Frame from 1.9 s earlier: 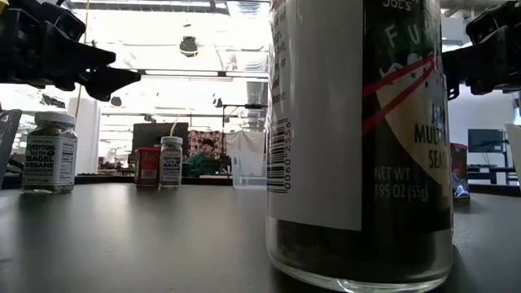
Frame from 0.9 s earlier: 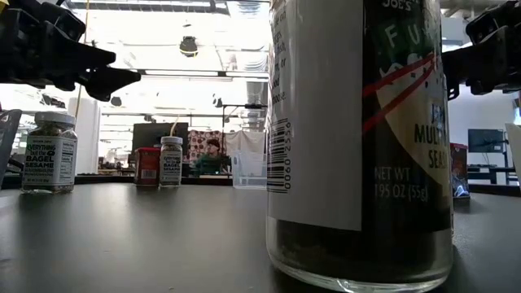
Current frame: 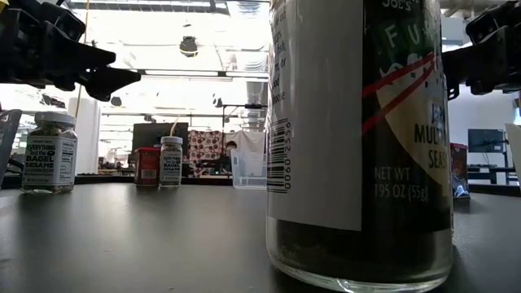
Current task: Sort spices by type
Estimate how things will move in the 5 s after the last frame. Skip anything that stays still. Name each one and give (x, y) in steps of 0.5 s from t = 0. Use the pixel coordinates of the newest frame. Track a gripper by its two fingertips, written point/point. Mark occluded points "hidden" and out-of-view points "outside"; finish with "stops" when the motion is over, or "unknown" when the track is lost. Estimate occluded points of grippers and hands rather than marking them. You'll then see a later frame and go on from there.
robot's right gripper: (425, 92)/(402, 104) (425, 92)/(402, 104) (425, 92)/(402, 104) (425, 92)/(402, 104) (423, 88)/(401, 100) (416, 45)/(405, 63) (399, 25)/(393, 43) (423, 65)/(411, 69) (456, 114)/(427, 113) (465, 154)/(425, 148) (451, 170)/(413, 162)

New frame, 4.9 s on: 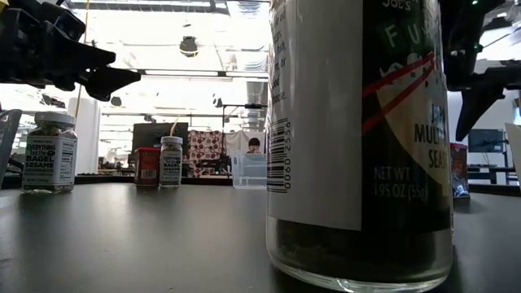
red spice tin: (453, 171) (450, 171) (451, 166) (456, 97) (497, 45) hidden hidden hidden hidden hidden hidden
robot's right gripper: (451, 167)/(414, 159) (454, 181)/(416, 175) (451, 179)/(422, 175) (447, 100)/(431, 104) outside/(500, 57) outside outside outside outside outside outside

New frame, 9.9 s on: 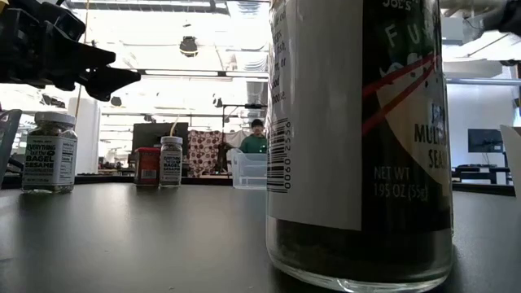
robot's left gripper: (135, 85)/(111, 70) (135, 85)/(111, 70) (135, 85)/(111, 70) (135, 85)/(111, 70) (135, 85)/(111, 70) (135, 85)/(111, 70) (135, 88)/(112, 67) (139, 67)/(122, 40) (148, 50)/(147, 29) (187, 58)/(194, 44) (206, 66)/(221, 56)
robot's right gripper: outside (462, 71)/(449, 77) (406, 68)/(413, 80) (412, 115)/(425, 128) (405, 120)/(416, 128) (400, 123)/(414, 130) (395, 125)/(413, 132) (393, 127)/(412, 132) (390, 126)/(412, 133) (397, 124)/(414, 131) (400, 126)/(415, 131)

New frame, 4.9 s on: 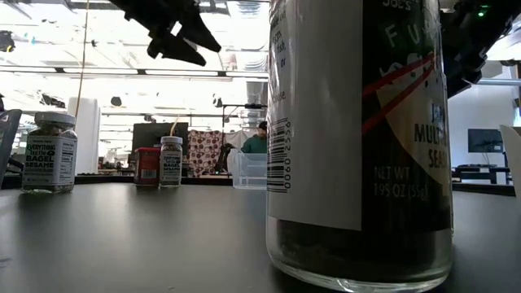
robot's left gripper: (208, 62)/(221, 51) (205, 80)/(220, 71) (193, 120)/(205, 116) (190, 130)/(198, 127) (178, 141)/(184, 140) (175, 141)/(179, 139) (174, 143)/(178, 142) (171, 143)/(174, 142) (159, 158)/(163, 158) (165, 159)/(169, 159) (168, 159)/(172, 159)

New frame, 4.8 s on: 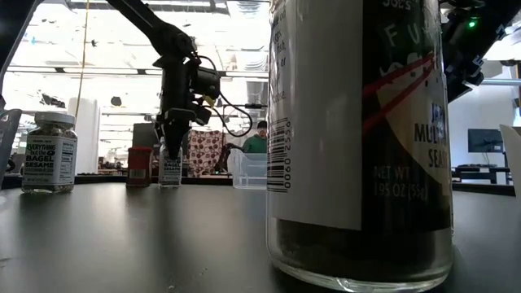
white-lidded bagel seasoning jar: (170, 162) (170, 162) (167, 160) (219, 116) (251, 99) (253, 118) (255, 136) (254, 141) (257, 144) (257, 158) (257, 163)
robot's left gripper: (168, 159)/(172, 159) (169, 159)/(173, 159) (167, 155)/(170, 155) (224, 110)/(227, 109) (253, 97)/(254, 97) (260, 130)/(260, 131) (259, 142)/(258, 143) (254, 149)/(253, 149) (258, 149)/(256, 149) (257, 157)/(256, 157) (257, 156)/(257, 157)

